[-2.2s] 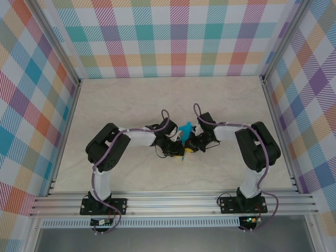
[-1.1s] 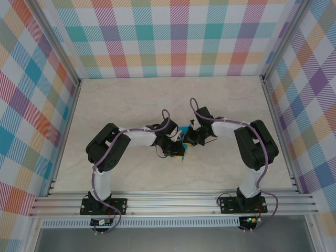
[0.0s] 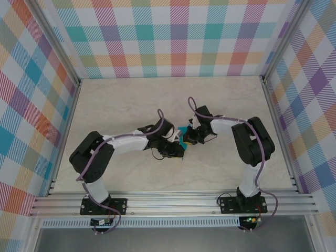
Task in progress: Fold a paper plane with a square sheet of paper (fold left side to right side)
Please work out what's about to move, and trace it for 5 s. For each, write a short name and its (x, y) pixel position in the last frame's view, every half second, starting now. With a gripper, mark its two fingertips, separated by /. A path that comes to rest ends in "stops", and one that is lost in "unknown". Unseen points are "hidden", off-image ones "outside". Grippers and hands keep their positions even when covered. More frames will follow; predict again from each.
robot's left gripper: (181, 157)/(184, 157) (185, 158)/(187, 157) (184, 158)/(186, 158) (183, 160)/(185, 160) (183, 163)/(185, 163) (180, 167)/(183, 167) (184, 156)/(187, 155) (182, 158)/(185, 158) stops
robot's right gripper: (183, 143)/(183, 143) (183, 143)/(183, 143) (183, 143)/(183, 143) (183, 143)/(183, 143) (183, 144)/(183, 144) (183, 144)/(183, 144) (183, 144)/(183, 144) (182, 141)/(182, 141) (185, 132)/(185, 132) (187, 131)/(187, 131) (195, 118)/(197, 119)

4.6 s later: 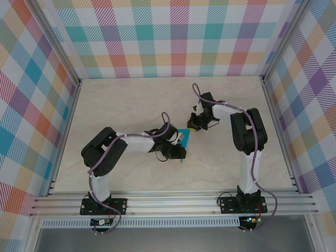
blue paper plane: (183, 141) (182, 142) (182, 142) (182, 142) (178, 140) (178, 140) (184, 142) (188, 143) (186, 140) (184, 127) (183, 122)
robot's left gripper: (182, 158)/(185, 158) (181, 154)/(187, 154) (156, 132)/(168, 133) (147, 132)/(159, 133) (142, 131)/(155, 132) (138, 131)/(152, 132) (138, 132)/(152, 132) (138, 131)/(154, 131) (138, 131)/(154, 131) (134, 130)/(152, 131) (133, 130)/(152, 132)
robot's right gripper: (188, 129)/(188, 129) (196, 116)/(199, 118) (181, 131)/(191, 133) (184, 142)/(186, 142) (178, 131)/(178, 131) (191, 146)/(192, 146) (192, 138)/(199, 139) (185, 148)/(193, 149) (183, 148)/(187, 148) (182, 128)/(183, 128) (181, 128)/(183, 128)

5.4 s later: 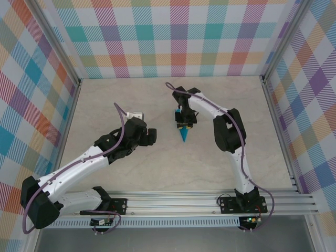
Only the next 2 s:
robot's left gripper: (132, 130)/(152, 131) (115, 124)/(136, 121) (97, 122)/(116, 115) (102, 125)/(121, 123) (105, 128)/(122, 125)
robot's right gripper: (181, 128)/(185, 128) (189, 119)/(203, 117) (223, 123)/(243, 123) (220, 125)/(238, 125) (221, 123)/(238, 122)

